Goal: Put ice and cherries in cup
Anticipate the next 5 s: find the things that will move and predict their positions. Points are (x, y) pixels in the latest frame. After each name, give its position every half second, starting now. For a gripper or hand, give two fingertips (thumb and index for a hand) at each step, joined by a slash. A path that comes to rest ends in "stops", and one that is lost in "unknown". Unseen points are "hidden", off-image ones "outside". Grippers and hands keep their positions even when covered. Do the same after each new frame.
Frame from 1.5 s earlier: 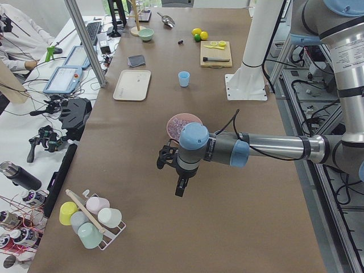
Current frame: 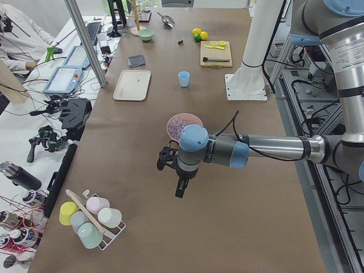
hand on the left: (35, 61)/(36, 65) (35, 62)/(36, 66) (33, 65)/(34, 70) (32, 68)/(32, 72) stops
robot's left gripper: (180, 194)/(186, 175) (179, 194)/(186, 175) (180, 194)/(186, 175) (176, 186)/(183, 168) (175, 163)/(183, 146) (178, 149)/(186, 135) (179, 140)/(186, 129) (183, 133)/(187, 126) (186, 133)/(191, 127) (190, 135)/(195, 129) (192, 139)/(197, 133)
robot's right gripper: (188, 1)/outside (188, 1)/outside (188, 1)/outside (188, 2)/outside (190, 3)/outside (191, 3)/(187, 0) stops

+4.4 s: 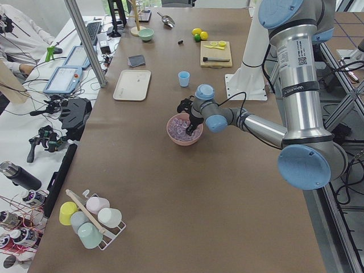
clear ice cube: (192, 137) (192, 137) (192, 137) (192, 137) (192, 137) (192, 137) (192, 133) (191, 122) (188, 99) (186, 86) (184, 78)
robot's left gripper: (189, 135)/(194, 129) (192, 139)/(196, 133) (193, 140)/(197, 135) (193, 141)/(198, 135) (194, 142)/(198, 137) (194, 141)/(197, 137) (194, 138)/(196, 135) (194, 126)/(195, 123) (188, 105)/(189, 102) (187, 76)/(188, 73) (183, 68)/(183, 66)

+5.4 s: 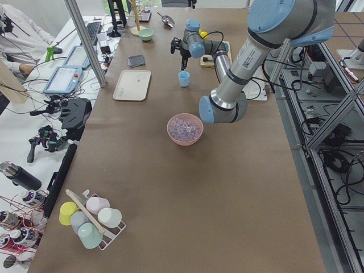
robot's left gripper: (182, 70)/(183, 68) (183, 71)/(183, 69) (182, 73)/(183, 65) (181, 82)/(183, 73) (179, 104)/(184, 95) (183, 123)/(190, 114) (182, 123)/(188, 116) (180, 124)/(186, 118) (180, 126)/(186, 120) (181, 127)/(186, 121) (182, 129)/(188, 123)

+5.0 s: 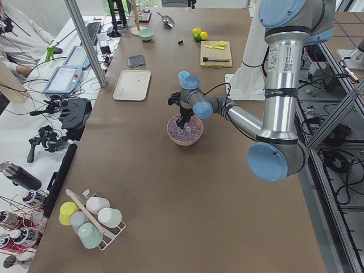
clear ice cube: (180, 127) (181, 123) (182, 118) (183, 102) (185, 83) hidden hidden hidden hidden hidden hidden
hand on the right: outside outside (27, 24)/(25, 22) (20, 18)/(18, 16) (10, 10)/(9, 7) (6, 6)/(5, 3) (6, 5)/(5, 2) (7, 4)/(6, 2) stops
robot's left gripper: (182, 129)/(188, 123) (184, 126)/(187, 124) (185, 122)/(187, 120) (183, 103)/(185, 101) (187, 80)/(188, 78) (186, 74)/(187, 71) (185, 73)/(187, 69) (180, 81)/(184, 70) (181, 101)/(186, 91) (187, 122)/(192, 111) (188, 128)/(190, 119)
robot's right gripper: (192, 6)/(188, 4) (192, 6)/(188, 4) (191, 6)/(187, 4) (190, 5)/(187, 3) (189, 6)/(186, 3) (189, 13)/(185, 10) (188, 16)/(185, 12) stops

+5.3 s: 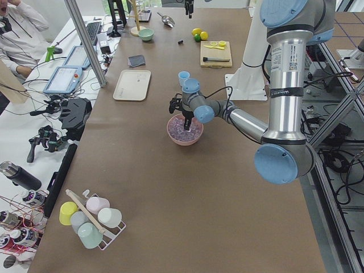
clear ice cube: (187, 131) (187, 131) (187, 131) (187, 131) (187, 130) (187, 123) (185, 108) (184, 87) (184, 71) stops
robot's left gripper: (187, 130)/(189, 122) (187, 132)/(189, 125) (188, 132)/(189, 126) (188, 132)/(190, 126) (188, 131)/(190, 127) (190, 124)/(191, 121) (186, 102)/(186, 98) (185, 79)/(185, 75) (184, 71)/(184, 68) (183, 71)/(183, 67) (182, 73)/(183, 62)
robot's right gripper: (189, 16)/(185, 13) (189, 16)/(186, 13) (189, 16)/(186, 13) (189, 16)/(186, 13) (189, 16)/(186, 13) (189, 16)/(186, 13) (189, 16)/(186, 13) (188, 17)/(185, 13) (187, 19)/(184, 15) (187, 20)/(184, 17) (185, 27)/(181, 23)

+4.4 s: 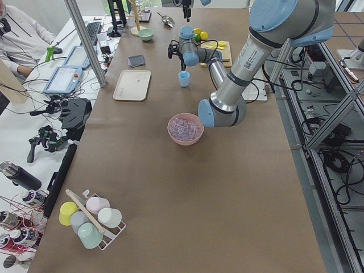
dark red cherries: hidden hidden hidden hidden hidden hidden hidden (177, 43) (178, 49) (182, 57) (185, 64)
robot's left gripper: (183, 71)/(183, 67) (182, 73)/(183, 62) (181, 73)/(182, 62) (181, 73)/(182, 62) (181, 73)/(182, 62) (181, 74)/(182, 63) (181, 74)/(182, 63) (182, 80)/(184, 69) (175, 99)/(179, 87) (169, 124)/(176, 112) (167, 134)/(174, 121)
robot's right gripper: (187, 20)/(184, 16) (185, 26)/(182, 22) (182, 33)/(178, 28) (181, 37)/(178, 33) (181, 39)/(179, 36) (179, 38)/(179, 38) (178, 36)/(178, 36) (176, 40)/(175, 40) (179, 48)/(179, 47) (185, 57)/(185, 57) (187, 62)/(187, 62)

